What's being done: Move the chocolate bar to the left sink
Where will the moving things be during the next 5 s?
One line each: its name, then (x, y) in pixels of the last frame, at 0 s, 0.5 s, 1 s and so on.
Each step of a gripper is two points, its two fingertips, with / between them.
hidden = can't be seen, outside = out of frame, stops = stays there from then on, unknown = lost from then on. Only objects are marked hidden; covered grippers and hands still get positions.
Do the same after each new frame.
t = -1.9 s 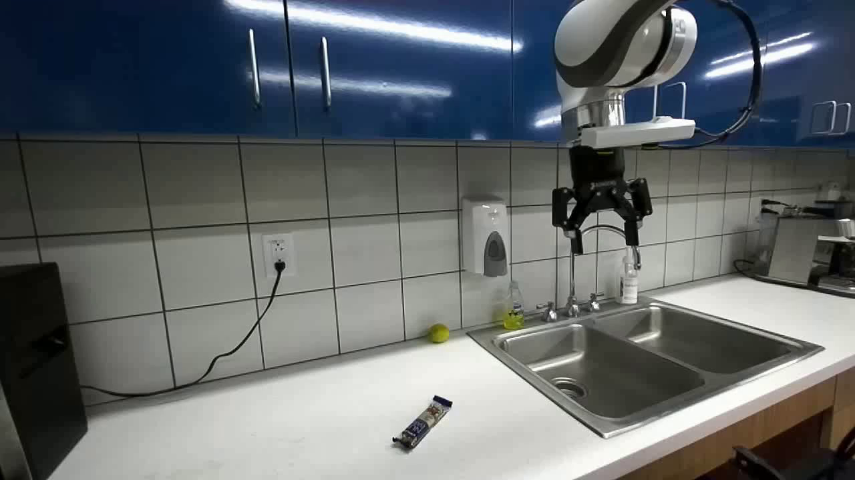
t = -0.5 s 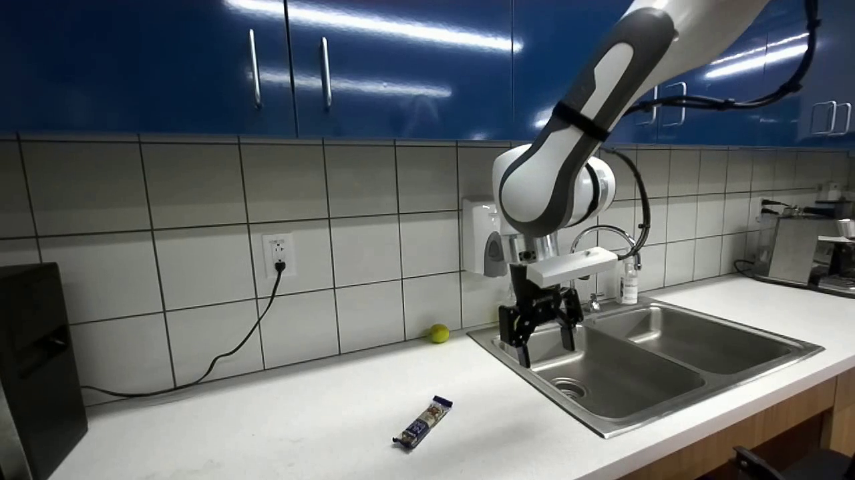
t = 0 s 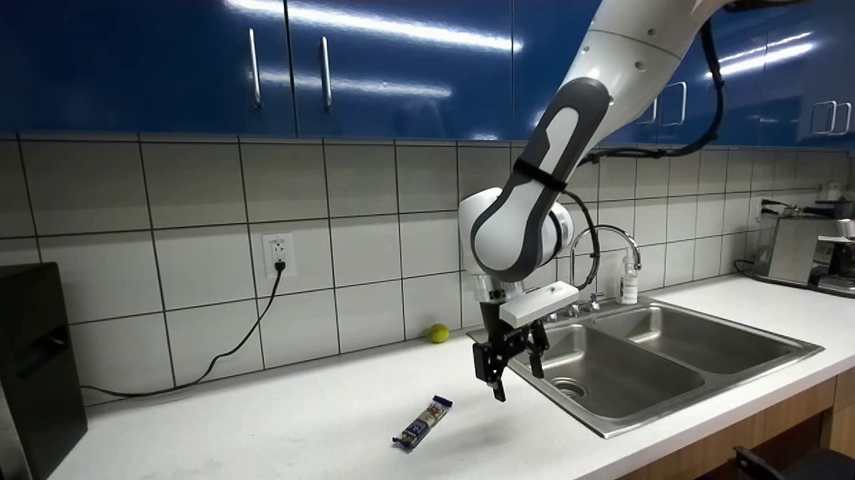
gripper: (536, 376)/(503, 398) (505, 393)/(473, 415) (480, 403)/(448, 426) (464, 405)/(432, 428) (451, 403)/(419, 425) (449, 402)/(417, 424) (449, 403)/(417, 425) (447, 406)/(408, 420) (449, 408)/(406, 416) (451, 409)/(409, 412) (453, 409)/(412, 409)

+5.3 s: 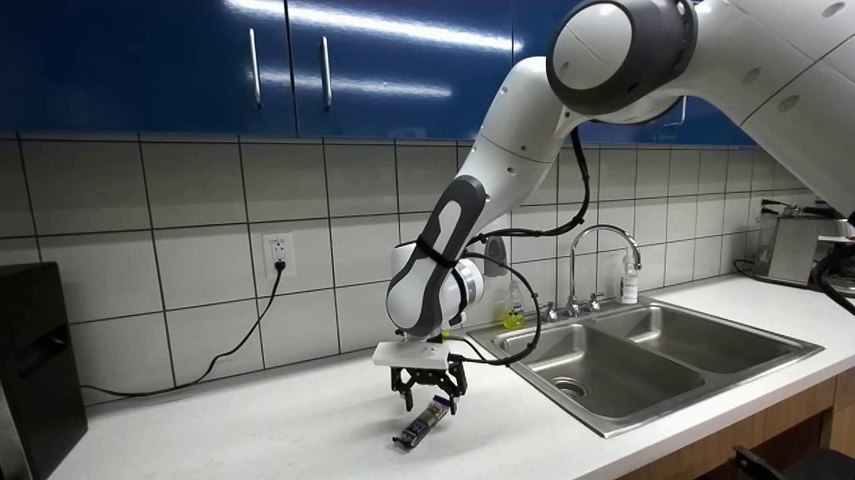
blue-wrapped chocolate bar: (422, 423) (422, 423) (422, 423) (421, 424) (421, 424) (417, 425) (414, 425) (412, 423) (400, 405) (409, 394) (436, 387)
gripper: (453, 410)/(412, 408) (453, 412)/(412, 410) (451, 416)/(411, 414) (449, 420)/(409, 418) (446, 420)/(407, 417) (436, 419)/(407, 417) (429, 418)/(414, 417) (427, 417)/(411, 416) (415, 400)/(399, 398) (422, 389)/(405, 389) (443, 382)/(426, 387)

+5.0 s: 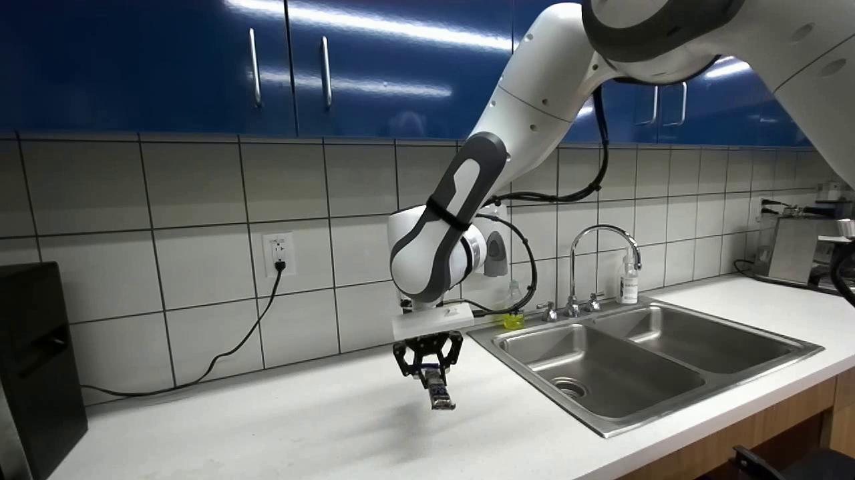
blue-wrapped chocolate bar: (436, 387) (456, 377) (493, 363) (540, 345) (583, 332) (585, 340) (586, 349) (591, 363) (596, 373) (597, 383) (598, 395)
gripper: (443, 382)/(426, 387) (460, 373)/(444, 378) (496, 360)/(481, 364) (545, 344)/(530, 347) (589, 332)/(573, 334) (597, 334)/(582, 336) (592, 350)/(578, 351) (597, 363)/(583, 364) (604, 372)/(590, 374) (604, 382)/(591, 384) (604, 394)/(591, 396)

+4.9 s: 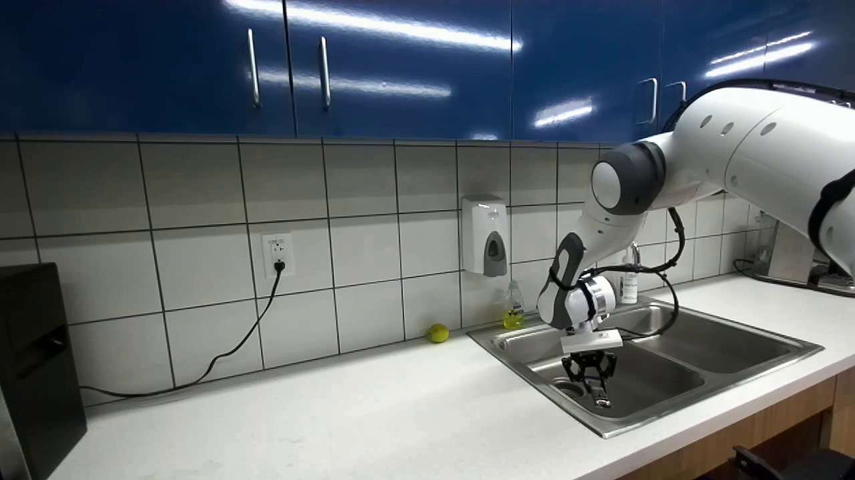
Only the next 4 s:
gripper: (604, 390)/(591, 393) (605, 402)/(592, 404) (606, 405)/(592, 407) (612, 399)/(583, 404) (604, 377)/(572, 383) (598, 352)/(565, 358) (597, 342)/(562, 348) (581, 350)/(544, 360) (552, 378)/(515, 394)

